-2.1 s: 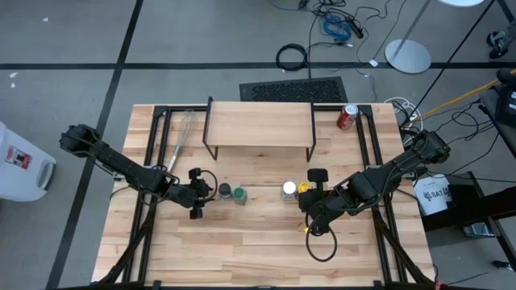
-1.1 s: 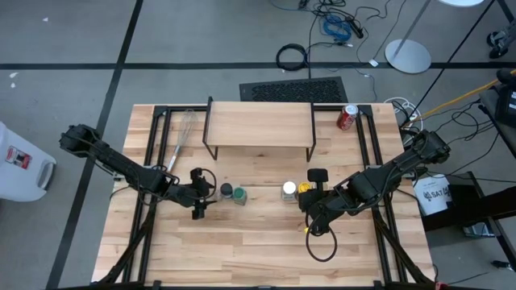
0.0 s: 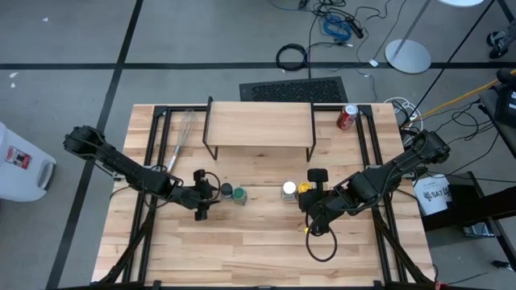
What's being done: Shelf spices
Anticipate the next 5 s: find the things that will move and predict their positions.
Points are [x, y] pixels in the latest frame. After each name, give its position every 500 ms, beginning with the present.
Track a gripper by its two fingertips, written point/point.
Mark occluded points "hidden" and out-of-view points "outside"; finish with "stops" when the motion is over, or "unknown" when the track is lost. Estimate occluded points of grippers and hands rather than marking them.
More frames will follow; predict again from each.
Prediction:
small clear pink spice jar: [211, 196] [212, 196] [212, 202] [216, 209] [227, 199] [241, 179] [246, 164] [249, 159] [252, 163] [254, 165] [255, 166]
robot's left gripper: [219, 191]/[219, 202] [218, 193]/[219, 202] [217, 200]/[217, 209] [221, 207]/[220, 217] [231, 199]/[230, 209] [242, 173]/[242, 184] [246, 157]/[247, 168] [249, 152]/[250, 162] [253, 156]/[254, 166] [256, 159]/[256, 169] [257, 160]/[257, 171]
robot's right gripper: [300, 202]/[300, 202] [300, 202]/[300, 202] [300, 202]/[300, 202] [300, 202]/[300, 202] [299, 198]/[299, 198] [289, 183]/[289, 183] [268, 178]/[269, 173] [262, 178]/[264, 164] [258, 177]/[259, 161] stops

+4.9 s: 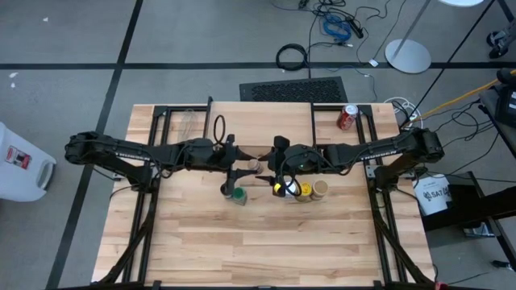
small clear pink spice jar: [256, 166] [255, 166] [254, 166] [253, 159] [254, 147] [258, 136] [277, 128] [296, 121] [302, 122] stops
robot's left gripper: [257, 160]/[257, 171] [256, 160]/[257, 171] [257, 160]/[257, 170] [256, 161]/[256, 171] [256, 155]/[257, 166] [257, 126]/[259, 136] [292, 119]/[294, 129] [301, 115]/[303, 124] stops
robot's right gripper: [256, 175]/[257, 160] [256, 172]/[257, 163] [256, 172]/[257, 163] [256, 172]/[257, 163] [264, 168]/[266, 155] [289, 165]/[291, 151] [300, 164]/[303, 149] [313, 159]/[316, 143] [311, 160]/[314, 145] stops

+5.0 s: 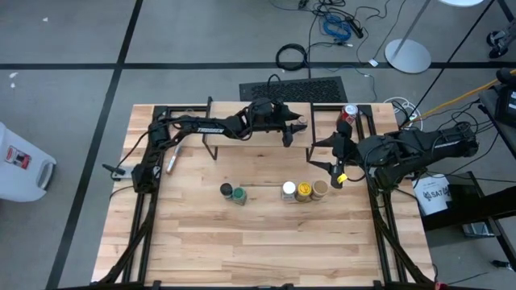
robot's left gripper: [303, 118]/[305, 126] [303, 118]/[306, 128] [305, 115]/[309, 128] [285, 109]/[289, 124] [249, 156]/[249, 172] [230, 172]/[232, 188] [225, 183]/[226, 198] [226, 180]/[227, 196] stops
robot's right gripper: [309, 161]/[312, 145] [309, 161]/[312, 145] [309, 161]/[312, 146] [310, 161]/[313, 146] [306, 164]/[308, 149] [302, 167]/[305, 152] stops

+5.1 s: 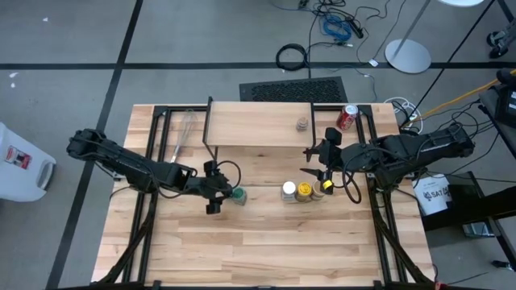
black-lidded spice jar: [227, 192] [227, 190] [228, 185] [240, 163] [265, 132] [284, 118] [283, 106] [284, 113] [286, 117] stops
robot's left gripper: [229, 181]/[230, 196] [232, 184]/[232, 196] [227, 180]/[228, 192] [238, 152]/[239, 165] [266, 122]/[266, 135] [286, 105]/[285, 118] [281, 94]/[280, 106] [285, 103]/[283, 114] [287, 111]/[285, 122] stops
robot's right gripper: [301, 168]/[303, 153] [301, 168]/[303, 153] [301, 168]/[303, 153] [301, 168]/[303, 153] [301, 168]/[304, 153] [305, 150]/[309, 135] [305, 140]/[309, 125] stops

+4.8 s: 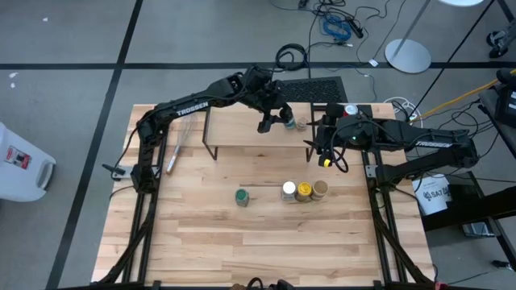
robot's left gripper: [289, 110]/[287, 122] [289, 112]/[286, 124] [290, 114]/[287, 126] [292, 112]/[288, 126] [290, 108]/[287, 122] [273, 123]/[271, 136] [276, 124]/[275, 135] [281, 125]/[281, 130] [280, 120]/[280, 124] [252, 136]/[252, 141] [223, 141]/[225, 146]
robot's right gripper: [304, 139]/[307, 125] [304, 139]/[307, 125] [304, 139]/[307, 125] [304, 139]/[307, 125] [306, 141]/[309, 127] [306, 141]/[309, 127] [306, 141]/[309, 127] [306, 141]/[309, 127] [306, 141]/[309, 127] [292, 154]/[293, 139] [253, 179]/[253, 165]

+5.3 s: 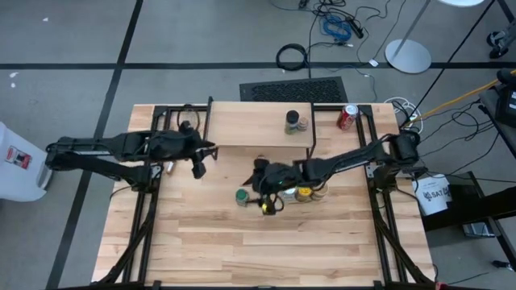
green-lidded spice jar: [242, 197] [242, 197] [242, 197] [241, 195] [237, 192] [247, 156] [260, 125] [270, 118] [273, 120] [276, 121] [277, 121]
robot's left gripper: [215, 144]/[217, 148] [215, 149]/[216, 153] [215, 149]/[216, 153] [215, 149]/[216, 153] [215, 149]/[216, 154] [210, 139]/[211, 144] [203, 128]/[205, 133] [209, 122]/[211, 128] stops
robot's right gripper: [245, 199]/[244, 183] [239, 205]/[238, 187] [241, 200]/[240, 189] [241, 200]/[240, 189] [239, 195]/[237, 184] [244, 167]/[241, 156] [263, 123]/[260, 111] [271, 118]/[268, 108] [274, 118]/[272, 108] [275, 121]/[272, 112] [277, 121]/[274, 111]

